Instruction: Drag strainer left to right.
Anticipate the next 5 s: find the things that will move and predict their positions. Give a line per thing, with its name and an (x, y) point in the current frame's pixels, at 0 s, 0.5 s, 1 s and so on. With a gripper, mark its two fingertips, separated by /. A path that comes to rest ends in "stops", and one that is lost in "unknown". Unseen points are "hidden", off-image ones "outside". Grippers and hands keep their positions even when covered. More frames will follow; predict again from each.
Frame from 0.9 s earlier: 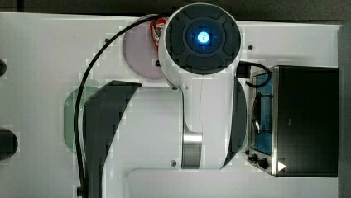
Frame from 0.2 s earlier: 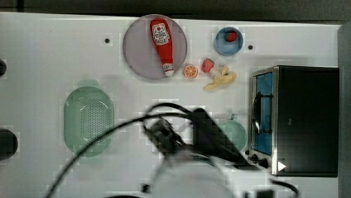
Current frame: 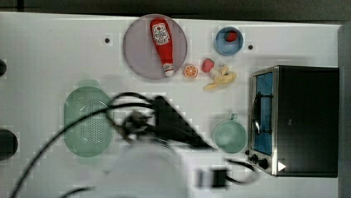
green oval strainer: (89, 121) (89, 121) (89, 121) (89, 121) (89, 121) (90, 121) (96, 120) (110, 120) (125, 121) (140, 121) (164, 122)
gripper: (168, 154)/(136, 122) (84, 133)/(60, 112) (71, 136)/(61, 111) (77, 133)/(75, 110) (93, 133)/(92, 111) (105, 125)/(105, 103) (112, 125)/(113, 103) (120, 129)/(121, 107) (134, 130)/(134, 108) (153, 130)/(154, 108) (178, 128)/(179, 107)

